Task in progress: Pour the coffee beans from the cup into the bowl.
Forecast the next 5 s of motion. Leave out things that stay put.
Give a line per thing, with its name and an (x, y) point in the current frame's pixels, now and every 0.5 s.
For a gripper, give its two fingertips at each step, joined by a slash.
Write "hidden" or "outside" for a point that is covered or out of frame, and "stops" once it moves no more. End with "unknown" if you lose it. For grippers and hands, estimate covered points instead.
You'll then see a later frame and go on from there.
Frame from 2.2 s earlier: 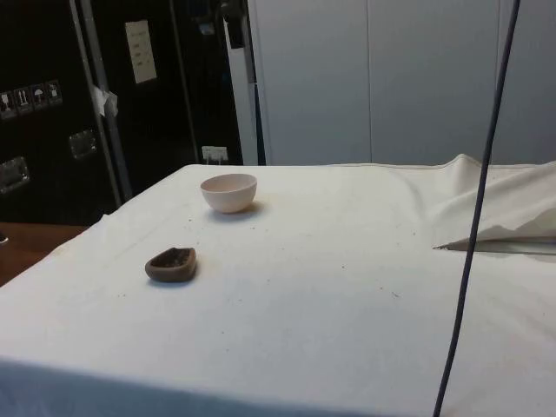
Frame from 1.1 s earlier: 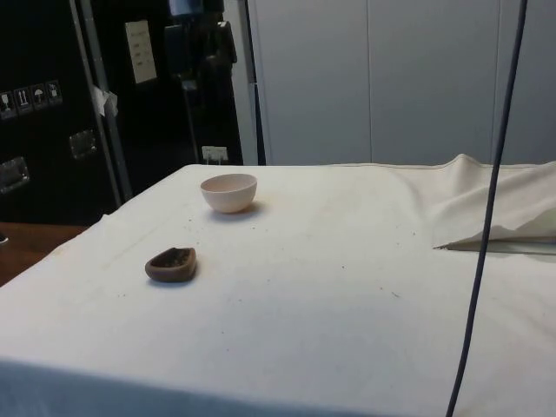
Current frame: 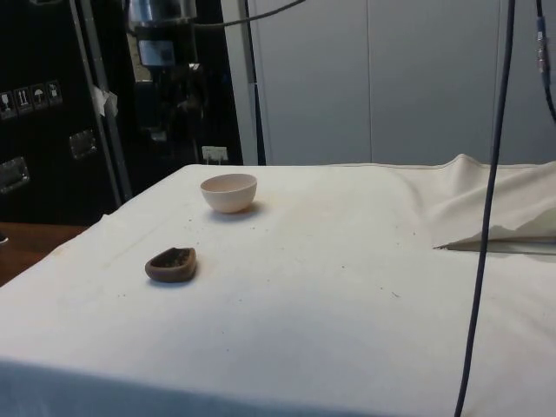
small brown cup: (171, 265) (171, 265) (171, 265) (171, 265) (171, 265) (171, 265) (171, 265) (171, 265) (172, 265) (172, 259) (168, 239)
black robot gripper: (165, 165)/(193, 140) (159, 193)/(185, 165) (153, 221)/(178, 191) (147, 249)/(175, 216) (137, 275)/(167, 238) (144, 288)/(173, 253) (149, 289)/(176, 255) (155, 290)/(177, 261) (161, 285)/(174, 266) (163, 275)/(169, 266) (159, 254)/(164, 246)

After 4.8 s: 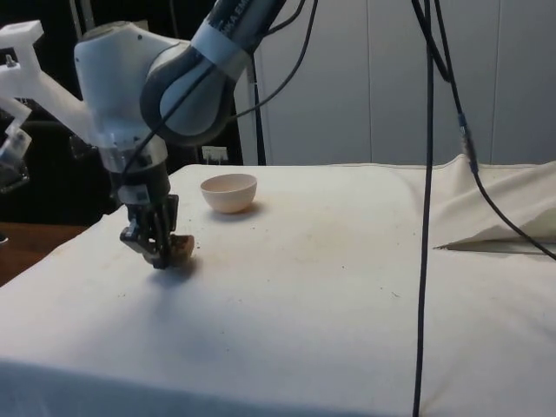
small brown cup: (169, 250) (165, 221) (163, 193) (166, 172) (174, 163) (182, 159) (191, 155) (202, 150) (212, 146) stops
black robot gripper: (161, 267)/(166, 258) (156, 235)/(162, 227) (153, 205)/(159, 198) (156, 182)/(162, 175) (165, 171)/(171, 165) (174, 164)/(180, 159) (183, 158)/(190, 154) (194, 153)/(201, 149) (205, 147)/(211, 145) (206, 144)/(212, 142) (204, 142)/(211, 141)

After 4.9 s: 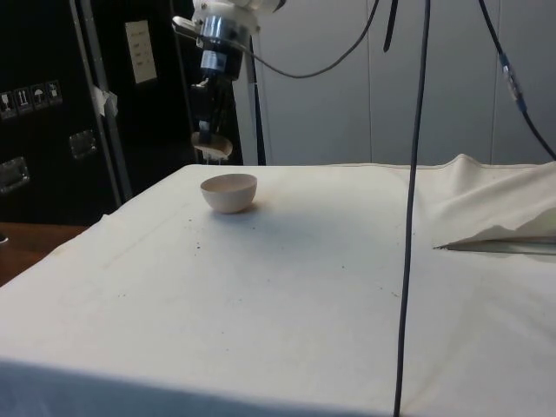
small brown cup: (212, 145) (212, 144) (213, 143) (214, 141) (215, 137) (216, 133) (216, 129) (218, 133) (219, 136) (222, 131) (220, 126)
black robot gripper: (204, 142)/(211, 142) (205, 140)/(212, 140) (206, 137)/(213, 138) (208, 133)/(215, 135) (209, 128)/(216, 130) (210, 123)/(217, 126) (210, 118)/(217, 122) (212, 118)/(218, 122) (213, 117)/(220, 122) (215, 110)/(222, 116) (215, 104)/(221, 110)

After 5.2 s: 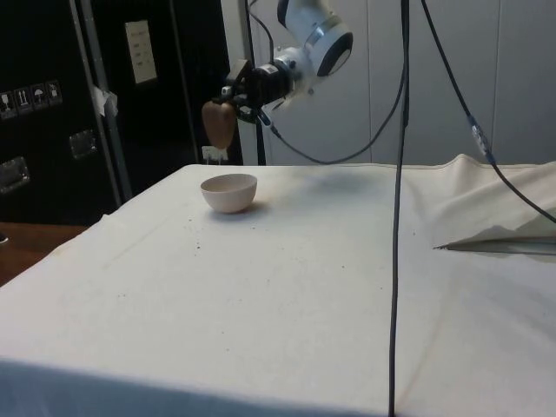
small brown cup: (219, 124) (220, 123) (219, 124) (220, 133) (221, 141) (220, 150) (216, 158) (212, 158) (209, 156) (208, 157) (205, 158)
black robot gripper: (214, 102)/(220, 108) (214, 100)/(220, 106) (214, 101)/(220, 107) (214, 110)/(220, 116) (215, 119)/(221, 125) (214, 131)/(220, 136) (211, 141)/(218, 145) (208, 143)/(214, 146) (205, 142)/(211, 145) (203, 144)/(209, 147) (201, 148)/(207, 149)

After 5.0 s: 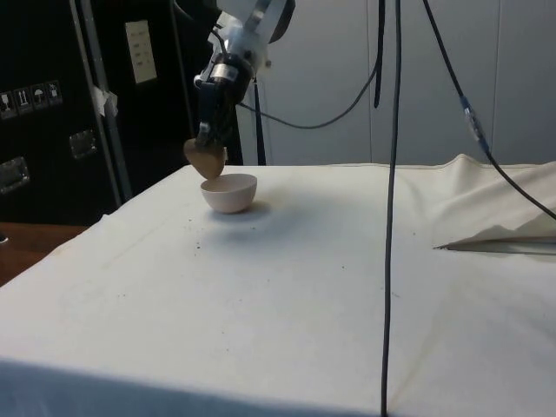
small brown cup: (205, 158) (204, 162) (205, 169) (206, 175) (203, 180) (200, 186) (198, 191) (197, 197) (195, 202) (192, 207) (188, 216)
black robot gripper: (201, 148)/(207, 149) (201, 153)/(207, 154) (202, 162)/(208, 162) (204, 169)/(209, 168) (202, 177)/(207, 175) (198, 183)/(204, 181) (196, 191)/(201, 187) (194, 198)/(200, 194) (193, 204)/(198, 200) (189, 211)/(194, 206) (185, 222)/(190, 216)

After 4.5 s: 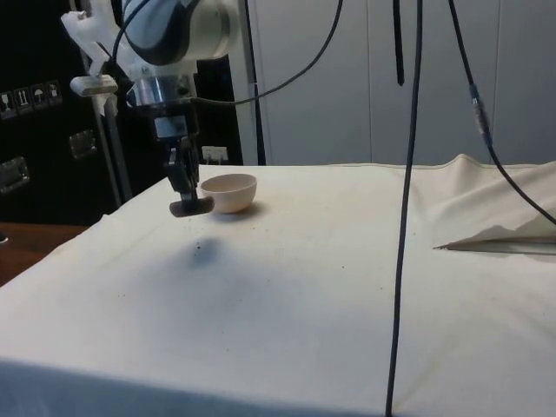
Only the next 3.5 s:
small brown cup: (192, 207) (188, 216) (184, 226) (183, 237) (182, 249) (182, 254) stops
black robot gripper: (189, 211)/(194, 206) (185, 222)/(190, 216) (181, 234)/(186, 227) (177, 246)/(183, 239) (173, 258)/(179, 251) (170, 254)/(178, 242) (168, 240)/(178, 220) (165, 225)/(178, 198)

